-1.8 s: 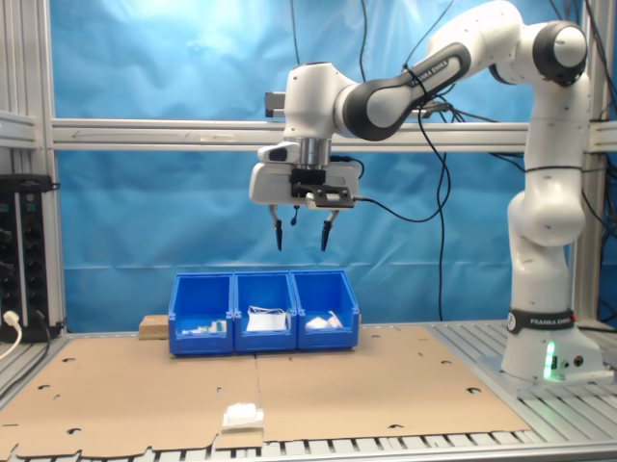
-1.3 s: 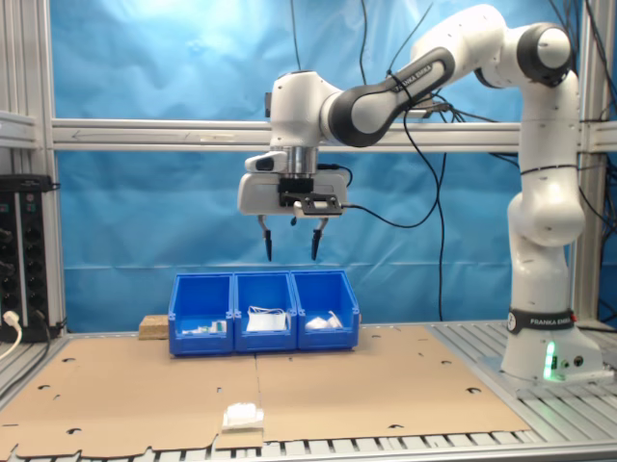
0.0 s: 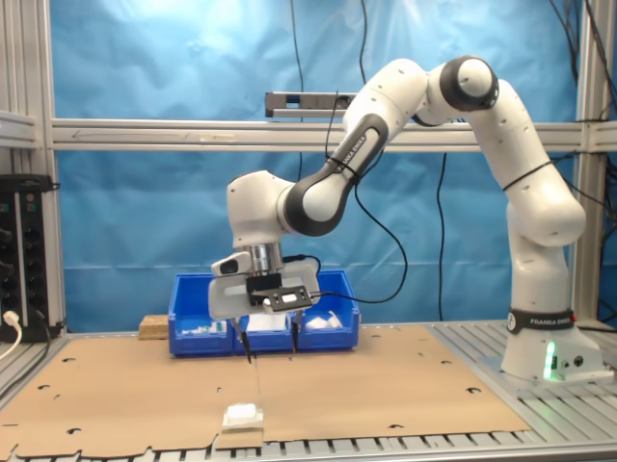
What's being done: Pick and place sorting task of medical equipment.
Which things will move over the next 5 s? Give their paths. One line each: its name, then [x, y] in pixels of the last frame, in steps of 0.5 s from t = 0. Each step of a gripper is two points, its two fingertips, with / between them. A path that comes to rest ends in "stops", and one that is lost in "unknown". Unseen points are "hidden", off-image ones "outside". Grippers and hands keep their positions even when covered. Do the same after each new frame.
gripper: [250, 362]/[293, 354] [233, 374]/[276, 370] [222, 379]/[266, 377] [227, 397]/[272, 393] [222, 404]/[267, 401] [219, 404]/[263, 401] [219, 405]/[263, 402] stops

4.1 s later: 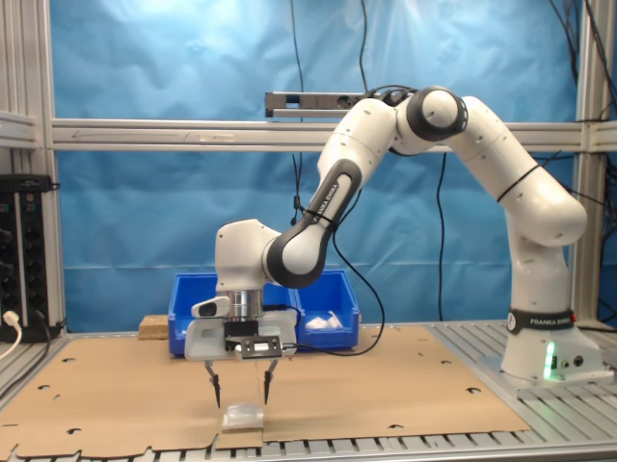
white wrapped gauze packet: [243, 416] [243, 416] [243, 416] [245, 416] [245, 416] [245, 416] [246, 415] [248, 413] [250, 408] [246, 382] [248, 323]
gripper: [220, 407]/[264, 403] [220, 405]/[263, 402] [222, 410]/[266, 406] [228, 420]/[272, 415] [228, 420]/[272, 415] [228, 420]/[272, 415] [228, 420]/[272, 415] [233, 419]/[265, 416] [244, 416]/[252, 415] [237, 390]/[245, 389] [242, 325]/[250, 325]

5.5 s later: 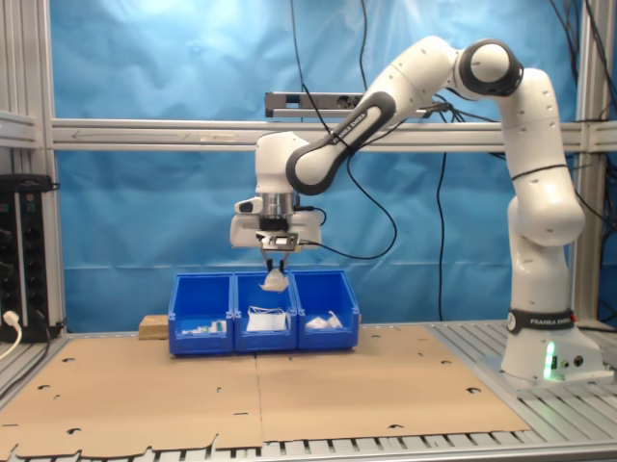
white wrapped gauze packet: [275, 280] [295, 263] [305, 262] [314, 261] [322, 261] [322, 261] [322, 286] [321, 324] stops
gripper: [274, 282]/[281, 282] [294, 265]/[300, 265] [311, 264]/[316, 264] [319, 263]/[325, 262] [323, 264]/[328, 263] [323, 264]/[328, 263] [323, 264]/[328, 263] [312, 265]/[338, 262] [300, 261]/[329, 260] [276, 240]/[311, 242] [269, 214]/[307, 219]

